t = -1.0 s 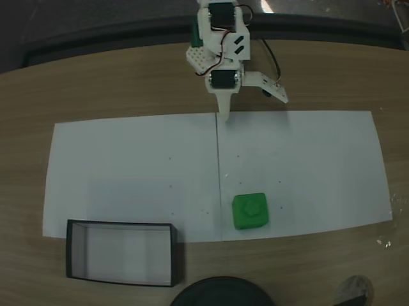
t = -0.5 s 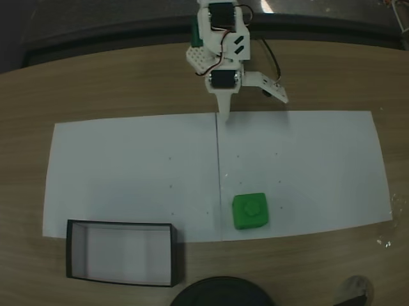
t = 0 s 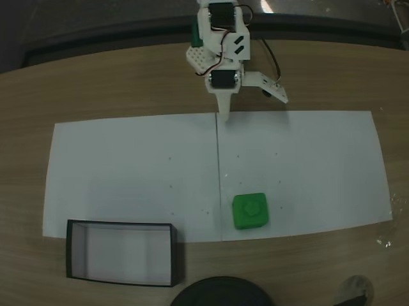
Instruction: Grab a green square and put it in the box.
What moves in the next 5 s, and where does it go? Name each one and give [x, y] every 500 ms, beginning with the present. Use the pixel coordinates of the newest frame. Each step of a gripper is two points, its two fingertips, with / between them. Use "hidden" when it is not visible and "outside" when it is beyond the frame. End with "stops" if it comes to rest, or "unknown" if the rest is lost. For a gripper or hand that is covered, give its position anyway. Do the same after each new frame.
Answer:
green square block: [250, 211] [250, 211] [250, 211] [250, 211] [250, 210] [250, 209] [228, 213] [173, 226] [118, 240] [116, 245] [118, 246]
white robot gripper: [224, 121]/[224, 117] [231, 128]/[231, 124] [240, 162]/[238, 147] [250, 197]/[246, 170] [254, 219]/[250, 186] [252, 222]/[249, 192] [226, 227]/[227, 200] [163, 237]/[174, 211] [101, 246]/[122, 222] [84, 257]/[112, 225] [155, 194]/[172, 183]

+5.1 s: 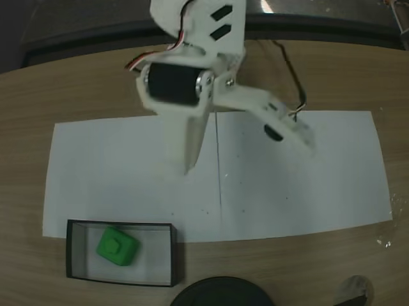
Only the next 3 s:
white robot gripper: [173, 178]/[187, 173] outside [230, 33]/[231, 34] [231, 66]/[231, 66] [230, 116]/[230, 113] [225, 126]/[225, 122] [225, 121]/[225, 117]

